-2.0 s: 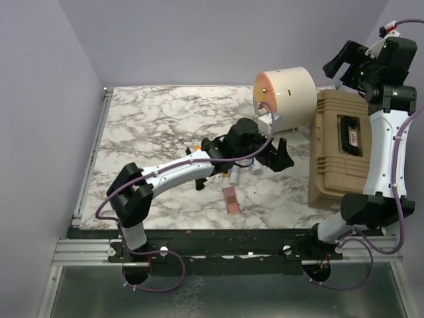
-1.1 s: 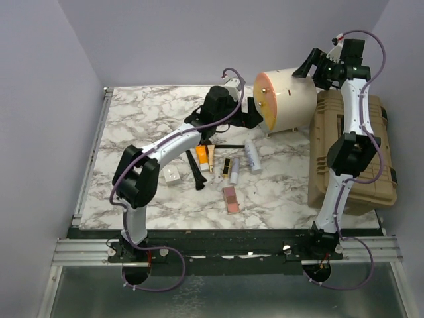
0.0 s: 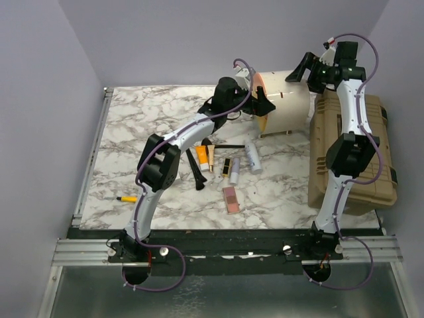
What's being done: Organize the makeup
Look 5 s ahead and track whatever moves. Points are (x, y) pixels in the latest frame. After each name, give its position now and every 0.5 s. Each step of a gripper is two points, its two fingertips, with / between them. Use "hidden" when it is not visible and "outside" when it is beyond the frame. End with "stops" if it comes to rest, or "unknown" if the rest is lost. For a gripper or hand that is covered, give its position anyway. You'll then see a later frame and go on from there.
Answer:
cream round drawer organizer: (282, 103) (276, 101) (274, 101) (262, 108) (249, 113) (245, 115) (243, 116) (241, 116) (240, 116) (239, 111) (238, 106)
black fan makeup brush: (223, 146) (223, 146) (223, 146) (219, 146) (213, 146) stops
white spray bottle: (252, 156) (252, 156) (252, 156) (249, 158) (244, 161) stops
robot's left gripper: (260, 102)/(274, 106) (256, 107)/(269, 111) (256, 110)/(269, 112) (259, 125)/(272, 128) (263, 130)/(276, 136) (257, 130)/(271, 139) (223, 124)/(241, 135) (187, 124)/(207, 124) (197, 114)/(215, 114) (202, 111)/(219, 111) (198, 128)/(215, 127)
robot's right gripper: (286, 80)/(300, 88) (276, 80)/(292, 85) (272, 80)/(288, 85) (257, 85)/(271, 86) (240, 92)/(253, 91) (249, 85)/(268, 82) (262, 100)/(282, 103) (258, 103)/(273, 110) (255, 123)/(268, 135) (255, 125)/(267, 134) (250, 131)/(263, 138)

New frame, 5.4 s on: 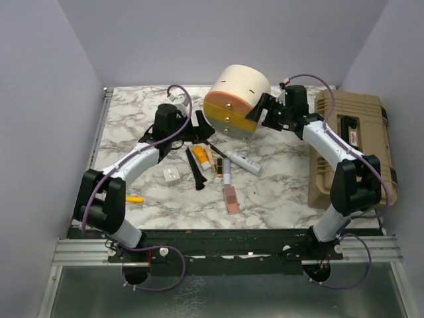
cream round drawer organizer: (237, 101) (237, 101) (237, 101) (234, 101) (230, 101) (229, 101) (229, 101) (229, 101) (229, 101) (229, 101) (229, 106)
black round-headed makeup brush: (195, 170) (195, 170) (195, 170) (193, 173) (191, 176) (180, 181) stops
black fan makeup brush: (211, 145) (211, 145) (211, 145) hidden hidden hidden (189, 164) stops
slim black makeup stick: (197, 166) (197, 166) (197, 166) (194, 169) (190, 173) (182, 176) stops
orange tube with white cap: (201, 157) (201, 157) (201, 157) (200, 164) (199, 172) (187, 176) stops
slim beige tube with gold cap: (211, 159) (211, 159) (211, 159) (209, 164) (207, 171) (198, 178) stops
black and gold lipstick: (219, 167) (219, 167) (219, 167) (218, 169) (216, 173) (209, 180) (205, 182) stops
small lavender bottle: (227, 172) (227, 172) (227, 172) (227, 174) (228, 178) (221, 182) (215, 182) stops
white spray bottle: (243, 162) (243, 162) (243, 162) (240, 165) (235, 168) (226, 170) (222, 172) stops
robot's left gripper: (196, 130)/(213, 130) (208, 147)/(229, 149) (195, 146)/(216, 145) (194, 150)/(213, 149) (185, 159)/(204, 158) (176, 166)/(196, 165) (176, 160)/(197, 159) (168, 111)/(189, 108) (177, 69)/(188, 65) (204, 74)/(208, 71) (205, 87)/(209, 85)
robot's right gripper: (247, 117)/(263, 123) (252, 142)/(268, 146) (251, 152)/(267, 156) (244, 158)/(260, 163) (226, 168)/(242, 167) (217, 179)/(231, 176) (221, 174)/(237, 170) (229, 127)/(250, 127) (243, 101)/(262, 108) (241, 95)/(257, 105) (241, 100)/(256, 107)

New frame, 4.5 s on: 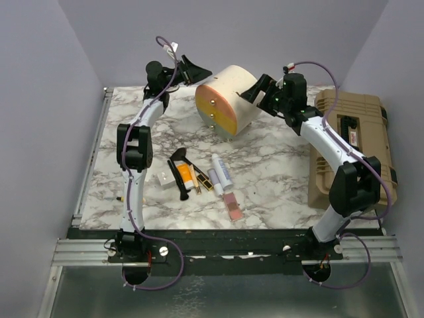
cream round drawer organizer: (229, 101) (229, 106) (229, 112) (229, 112) (230, 111) stops
robot's left gripper: (204, 74)/(208, 71) (205, 88)/(209, 85) (202, 100)/(209, 99) (187, 103)/(202, 103) (202, 121)/(219, 124) (217, 122)/(232, 123) (222, 114)/(228, 114) (223, 115)/(226, 115) (221, 117)/(224, 117) (215, 127)/(218, 128) (215, 130)/(218, 130)
robot's right gripper: (241, 95)/(257, 105) (241, 100)/(256, 107) (242, 108)/(258, 112) (249, 109)/(263, 114) (241, 117)/(252, 124) (239, 114)/(251, 122) (240, 115)/(252, 123) stops

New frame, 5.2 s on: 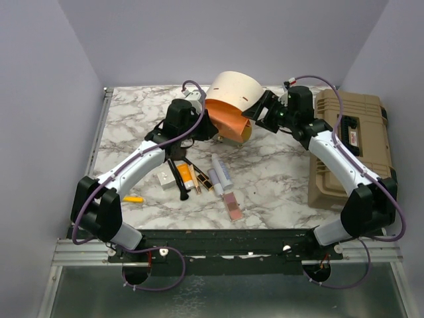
robot's left gripper: (214, 130)/(217, 130) (214, 132)/(217, 132) (214, 132)/(217, 133) (213, 132)/(216, 133) (210, 133)/(218, 135) (209, 132)/(217, 133) (201, 134)/(216, 137) (178, 157)/(199, 155) (179, 170)/(198, 165) (166, 179)/(186, 172) (171, 179)/(181, 175)
robot's right gripper: (243, 114)/(256, 122) (244, 113)/(257, 121) (249, 112)/(264, 119) (249, 113)/(263, 121) (248, 113)/(263, 121) (248, 113)/(263, 120) (249, 109)/(262, 112) (248, 109)/(262, 111) (248, 111)/(262, 115) (248, 111)/(263, 116) (248, 113)/(263, 119)

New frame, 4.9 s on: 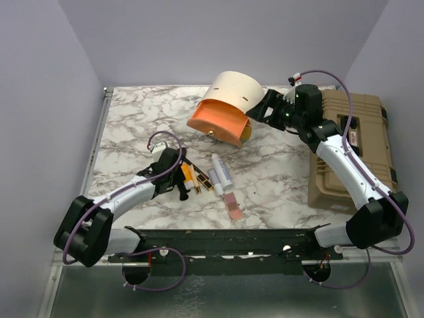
black round-headed makeup brush: (178, 181) (177, 181) (176, 182) (176, 182) (176, 182) (176, 182) (176, 168) (187, 141) (209, 135) (215, 131) (214, 130)
black fan makeup brush: (189, 164) (189, 164) (191, 163) (197, 158) stops
robot's left gripper: (171, 179)/(181, 175) (176, 179)/(177, 179) (176, 180)/(178, 179) (175, 181)/(182, 178) (175, 186)/(180, 184) (179, 183)/(180, 183) (176, 168)/(178, 167) (190, 146)/(191, 146) (211, 140)/(212, 140) (216, 136)/(216, 136) (216, 136)/(216, 136)
robot's right gripper: (248, 113)/(263, 119) (247, 115)/(262, 121) (247, 115)/(262, 121) (247, 116)/(263, 123) (248, 115)/(264, 122) (247, 115)/(263, 122) (247, 115)/(263, 121) (244, 110)/(254, 110) (224, 121)/(232, 118) (214, 126)/(219, 122) (212, 127)/(216, 125)

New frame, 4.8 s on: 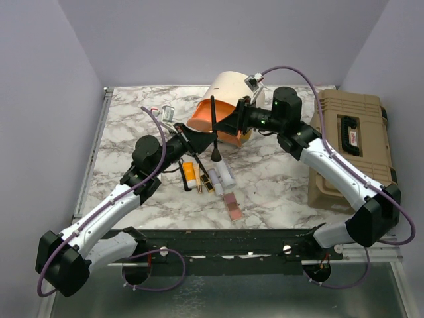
black round-headed makeup brush: (215, 129) (213, 132) (218, 122) (223, 111) (230, 101) (228, 105) (226, 112) (227, 115) (219, 124) stops
robot's left gripper: (216, 134)/(217, 134) (215, 137)/(216, 137) (212, 137)/(219, 138) (196, 137)/(211, 136) (197, 144)/(213, 141) (201, 139)/(215, 135) (204, 138)/(214, 134) (204, 136)/(213, 132) (204, 136)/(213, 132) (204, 136)/(213, 132) (187, 140)/(198, 135)
robot's right gripper: (213, 126)/(218, 123) (211, 129)/(213, 127) (212, 128)/(213, 127) (222, 108)/(224, 108) (226, 94)/(229, 93) (226, 102)/(228, 101) (222, 112)/(224, 110) (222, 115)/(225, 113) (221, 115)/(226, 112) (225, 112)/(230, 109) (229, 125)/(241, 122)

